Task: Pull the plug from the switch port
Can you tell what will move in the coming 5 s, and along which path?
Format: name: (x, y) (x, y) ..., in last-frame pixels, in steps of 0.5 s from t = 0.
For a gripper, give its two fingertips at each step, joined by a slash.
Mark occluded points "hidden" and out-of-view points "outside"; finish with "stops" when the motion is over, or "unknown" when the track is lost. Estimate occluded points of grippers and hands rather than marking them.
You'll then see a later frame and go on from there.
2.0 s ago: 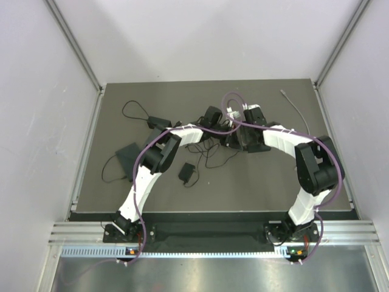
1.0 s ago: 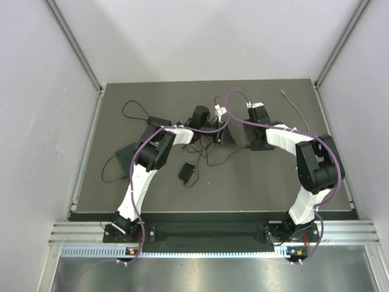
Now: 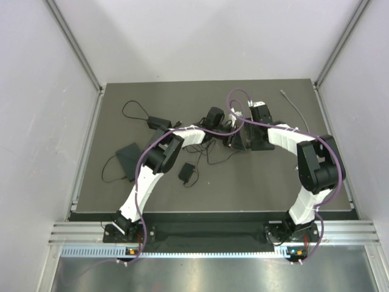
black network switch: (261, 135) (261, 136) (259, 138) (259, 140) (262, 141) (263, 141) (264, 141) (275, 139) stops
robot's left gripper: (245, 150)/(246, 150) (244, 150)/(244, 150) (241, 148)/(241, 148) (239, 147)/(239, 147) (242, 150)/(242, 150) (244, 151)/(244, 151) (244, 150)/(244, 150) (233, 141)/(233, 141) (238, 143)/(238, 143) (237, 143)/(237, 143) (235, 139)/(238, 142)
robot's right gripper: (251, 138)/(263, 136) (252, 138)/(263, 136) (251, 138)/(262, 136) (248, 139)/(262, 137) (250, 147)/(263, 146) (254, 148)/(265, 147) (255, 147)/(264, 146) (268, 151)/(274, 150) (246, 141)/(261, 139) (243, 138)/(253, 139) (249, 136)/(259, 137)

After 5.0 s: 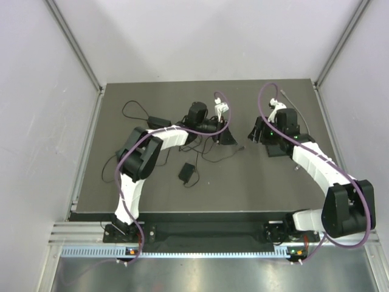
small black power adapter: (187, 173) (187, 173) (187, 173) (187, 173) (187, 173) (187, 173) (186, 170) (189, 156) (211, 127) stops
thin black cable with barrel plug: (205, 150) (207, 153) (207, 153) (207, 153) (206, 153) (205, 152) (207, 147) (219, 117) (236, 101) (241, 109) (243, 109)
robot's left gripper: (234, 140)/(237, 143) (213, 132)/(221, 139) (184, 119)/(196, 122) (177, 120)/(189, 122) (173, 120)/(186, 121) (170, 120)/(182, 120) (155, 124)/(168, 120) (155, 124)/(168, 120) (159, 127)/(172, 123) (162, 126)/(174, 122) (170, 124)/(181, 122)
robot's right gripper: (250, 136)/(261, 137) (240, 133)/(256, 135) (211, 142)/(225, 141) (203, 150)/(215, 148) (191, 152)/(203, 146) (189, 146)/(201, 140) (196, 138)/(196, 138) (221, 101)/(221, 101) (245, 91)/(245, 91) (245, 110)/(261, 112) (264, 129)/(280, 132)

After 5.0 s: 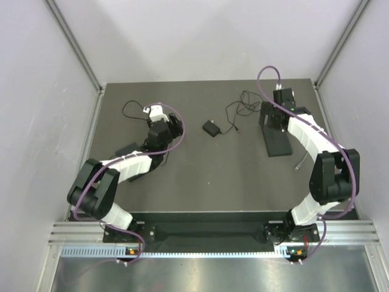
black network switch: (277, 140) (277, 140) (277, 140) (277, 142) (277, 144) (278, 147) (278, 147) (274, 148) (260, 151) (260, 151) (262, 150)
robot's left gripper: (168, 125)/(180, 122) (182, 124)/(193, 123) (186, 125)/(196, 124) (189, 125)/(199, 125) (191, 125)/(200, 124) (221, 126)/(229, 128) (226, 133)/(234, 135) (227, 132)/(235, 134) (229, 134)/(237, 136) (236, 142)/(237, 142) (245, 146)/(245, 146)
robot's right gripper: (263, 126)/(281, 129) (274, 134)/(277, 135) (290, 123)/(290, 123) (280, 120)/(280, 120) (262, 127)/(262, 128) (279, 133)/(280, 133) (294, 134)/(295, 134) (280, 131)/(280, 131) (265, 138)/(265, 138) (287, 148)/(287, 148) (284, 155)/(284, 156)

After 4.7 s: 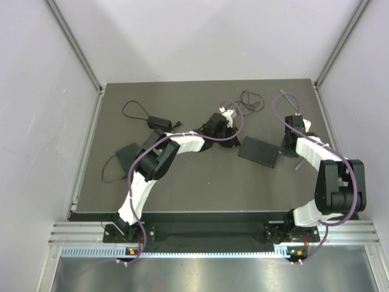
black network switch: (260, 151) (265, 149) (275, 146) stops
black network switch: (133, 162) (133, 162) (133, 162) (133, 162) (133, 162) (133, 162) (133, 162) (134, 161) (151, 151) (154, 149) (155, 149)
robot's left gripper: (240, 144)/(240, 144) (248, 142)/(248, 142) (256, 148)/(256, 148) (238, 144)/(241, 145) (200, 132)/(207, 133) (132, 145)/(140, 141) (111, 173)/(114, 169) (122, 169)/(122, 169) (140, 160)/(140, 160) (143, 157)/(145, 156) (141, 165)/(147, 159)
robot's right gripper: (287, 154)/(287, 154) (286, 151)/(286, 151) (286, 132)/(287, 132) (285, 126)/(291, 128) (226, 134)/(244, 133) (187, 158)/(202, 152) (188, 162)/(202, 157) (191, 164)/(205, 157) (189, 162)/(203, 155) (170, 147)/(183, 140) (165, 146)/(177, 138)

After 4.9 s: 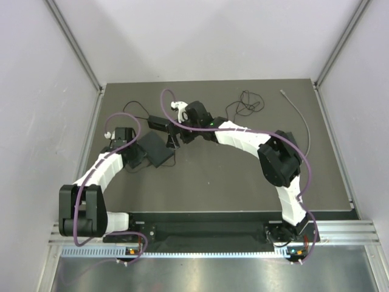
black network switch: (155, 149) (154, 148) (154, 148) (154, 148) (154, 148) (154, 149) (155, 149) (165, 148) (180, 146) (179, 147) (177, 148)
robot's left gripper: (140, 162)/(146, 157) (142, 173)/(147, 168) (138, 169)/(143, 164) (138, 172)/(142, 166) (141, 167)/(144, 163) (142, 156)/(149, 153) (146, 164)/(153, 163) (165, 157)/(171, 156) (174, 156)/(180, 155) (171, 163)/(178, 162) (176, 165)/(181, 165)
robot's right gripper: (167, 146)/(179, 138) (162, 148)/(174, 139) (153, 164)/(162, 155) (154, 161)/(161, 153) (156, 161)/(164, 153) (169, 146)/(177, 139) (169, 147)/(177, 140) (174, 146)/(182, 140) (178, 143)/(186, 138) (185, 146)/(194, 140) (188, 150)/(196, 144)

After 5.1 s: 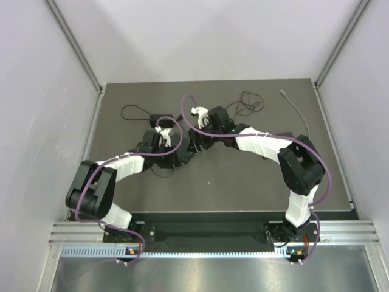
robot's left gripper: (177, 165)/(181, 165) (180, 168)/(180, 168) (182, 168)/(182, 168) (182, 168)/(182, 168) (183, 168)/(183, 168) (184, 167)/(184, 167) (185, 170)/(188, 170) (182, 167)/(188, 166) (174, 137)/(179, 137) (168, 149)/(173, 149) (169, 155)/(176, 157)
robot's right gripper: (188, 150)/(196, 144) (187, 160)/(194, 153) (186, 161)/(186, 161) (184, 163)/(184, 163) (185, 162)/(185, 162) (187, 158)/(187, 158) (188, 158)/(191, 158) (192, 158)/(201, 156) (182, 164)/(191, 161) (182, 165)/(188, 163) (180, 164)/(186, 163)

